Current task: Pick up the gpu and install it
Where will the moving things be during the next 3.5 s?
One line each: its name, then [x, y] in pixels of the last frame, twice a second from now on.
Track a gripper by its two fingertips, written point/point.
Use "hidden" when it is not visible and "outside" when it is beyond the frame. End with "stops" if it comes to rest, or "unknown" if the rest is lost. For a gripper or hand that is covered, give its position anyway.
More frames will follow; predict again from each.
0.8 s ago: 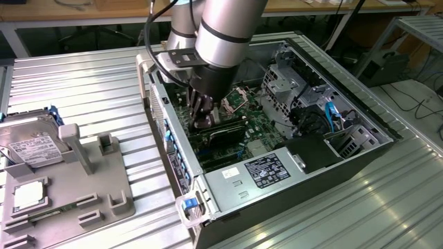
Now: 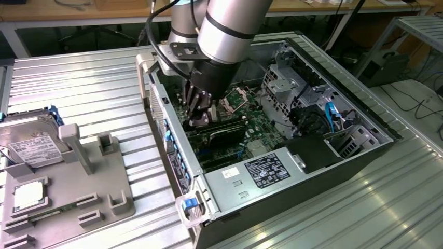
gripper: [188, 128]/[188, 129] [185, 129]/[185, 129] [184, 130]/[184, 130] [186, 131]/[186, 131] [187, 130]/[187, 131] [192, 130]/[192, 130] [200, 129]/[200, 129] [207, 127]/[207, 127]

